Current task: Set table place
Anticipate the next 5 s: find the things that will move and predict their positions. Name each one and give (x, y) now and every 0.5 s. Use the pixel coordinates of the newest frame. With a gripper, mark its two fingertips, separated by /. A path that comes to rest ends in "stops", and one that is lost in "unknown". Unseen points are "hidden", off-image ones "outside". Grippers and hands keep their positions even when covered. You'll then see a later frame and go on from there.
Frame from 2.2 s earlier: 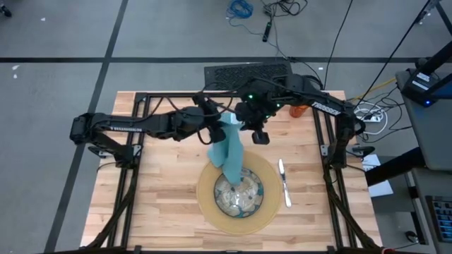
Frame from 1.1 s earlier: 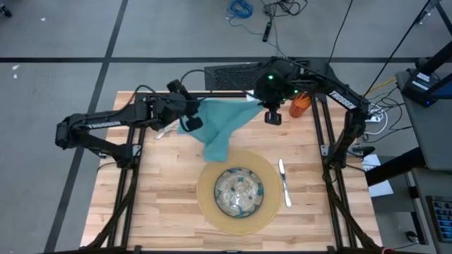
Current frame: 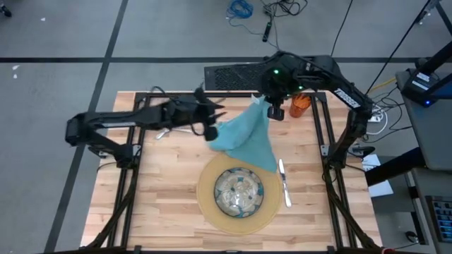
light blue cloth napkin: (248, 136) (243, 134) (239, 135) (242, 151) (243, 158) stops
robot's left gripper: (225, 108)/(227, 112) (242, 101)/(246, 110) (222, 89)/(228, 97) (181, 76)/(189, 86) (195, 104)/(199, 113) (206, 113)/(209, 119) (211, 142)/(214, 145) (209, 143)/(212, 143) (214, 148)/(217, 147) (213, 152)/(217, 151) (212, 152)/(215, 152)
robot's right gripper: (262, 100)/(262, 100) (257, 100)/(257, 100) (251, 107)/(251, 107) (258, 153)/(253, 145) (256, 160)/(254, 149) (248, 163)/(248, 155) (249, 167)/(248, 159) stops

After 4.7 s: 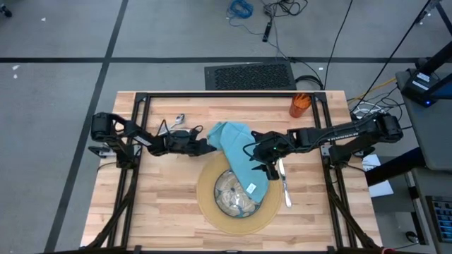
light blue cloth napkin: (243, 158) (243, 158) (243, 158) (243, 158) (243, 158) (243, 158) (241, 158) (238, 158) (234, 157) stops
robot's left gripper: (213, 153)/(216, 152) (208, 148)/(212, 149) (198, 138)/(202, 142) (182, 129)/(185, 135) (177, 130)/(180, 135) (178, 133)/(181, 139) (179, 135)/(181, 141) (184, 138)/(186, 144) (194, 144)/(196, 156) (203, 145)/(208, 156) (200, 141)/(206, 150)
robot's right gripper: (252, 169)/(250, 161) (251, 169)/(248, 161) (233, 170)/(232, 162) (213, 158)/(215, 151) (210, 149)/(212, 142) (217, 142)/(218, 138) (215, 137)/(215, 137) (210, 127)/(210, 127) (209, 124)/(209, 124) (207, 120)/(207, 120) (207, 120)/(207, 120)

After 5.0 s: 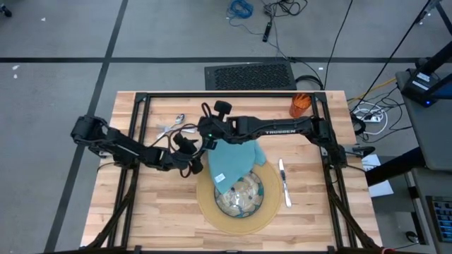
light blue cloth napkin: (232, 155) (232, 155) (230, 153) (223, 144) (216, 130) (225, 119) (217, 137) (212, 137) (209, 131) (210, 119) (209, 119)
robot's left gripper: (200, 141)/(206, 150) (201, 142)/(205, 148) (203, 144)/(204, 144) (190, 119)/(190, 119) (183, 95)/(183, 95) (178, 85)/(178, 85) (184, 90)/(184, 90) (185, 87)/(185, 87) (186, 73)/(186, 73) (194, 59)/(194, 59) (195, 54)/(195, 54)
robot's right gripper: (207, 120)/(207, 120) (207, 120)/(207, 120) (209, 122)/(209, 122) (219, 125)/(219, 125) (236, 116)/(236, 116) (242, 120)/(242, 120) (244, 133)/(244, 127) (241, 149)/(242, 138) (228, 177)/(228, 169) (218, 179)/(217, 170) (206, 176)/(206, 168)

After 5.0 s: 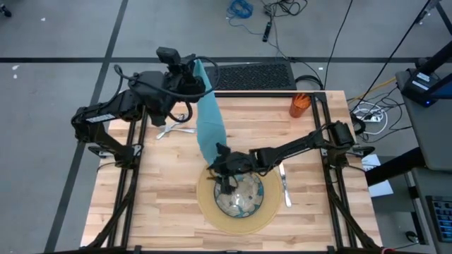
light blue cloth napkin: (209, 119) (207, 107) (206, 104) (204, 103) (204, 105) (206, 108) (210, 110) (214, 110) (217, 112) (219, 114) (221, 115)
robot's left gripper: (195, 54)/(195, 54) (189, 56)/(189, 56) (187, 58)/(187, 58) (187, 50)/(187, 50) (191, 59)/(191, 59) (193, 63)/(193, 63) (206, 78)/(206, 78) (205, 77)/(205, 77) (202, 69)/(202, 69) (206, 70)/(206, 70) (211, 74)/(211, 74)
robot's right gripper: (206, 176)/(206, 168) (219, 137)/(222, 133) (224, 124)/(226, 120) (204, 152)/(205, 147) (222, 109)/(225, 106) (223, 114)/(225, 111) (223, 100)/(226, 98) (232, 104)/(233, 102) (219, 136)/(220, 133) (198, 142)/(201, 138) (206, 143)/(214, 134)

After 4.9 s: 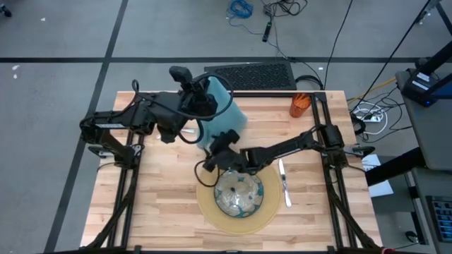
light blue cloth napkin: (221, 115) (223, 117) (224, 119) (224, 120) (223, 120) (223, 124) (224, 129) (223, 133) (224, 137) (231, 147) (237, 158)
robot's left gripper: (210, 73)/(210, 73) (212, 76)/(212, 76) (212, 78)/(212, 78) (212, 79)/(212, 79) (213, 79)/(213, 79) (218, 85)/(218, 85) (218, 91)/(218, 91) (220, 98)/(220, 98) (225, 105)/(225, 105) (217, 104)/(217, 104) (193, 107)/(193, 107)
robot's right gripper: (203, 145)/(211, 135) (214, 140)/(221, 132) (225, 129)/(234, 124) (226, 141)/(235, 136) (230, 150)/(238, 145) (226, 159)/(234, 153) (225, 154)/(233, 148) (223, 151)/(231, 146) (225, 146)/(226, 146) (234, 163)/(234, 163) (275, 160)/(275, 160)

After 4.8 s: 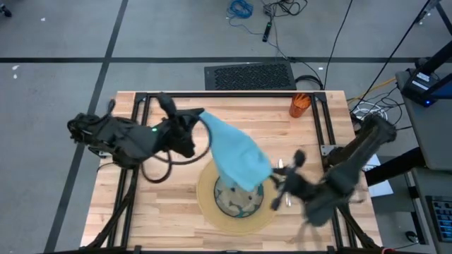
light blue cloth napkin: (236, 154) (238, 164) (240, 174) (243, 163) (246, 157) stops
robot's left gripper: (204, 108)/(204, 108) (188, 127)/(188, 127) (185, 135)/(185, 135) (202, 121)/(202, 121) (211, 108)/(212, 114) (206, 136)/(206, 147) (201, 162)/(199, 173) (203, 165)/(204, 176) (210, 180)/(211, 192) (212, 178)/(213, 185) (214, 174)/(215, 180)
robot's right gripper: (261, 166)/(261, 166) (271, 176)/(271, 176) (277, 173)/(277, 173) (276, 142)/(276, 142) (278, 126)/(287, 118) (278, 144)/(286, 135) (274, 194)/(277, 185) (272, 205)/(275, 196) (271, 208)/(274, 199) stops

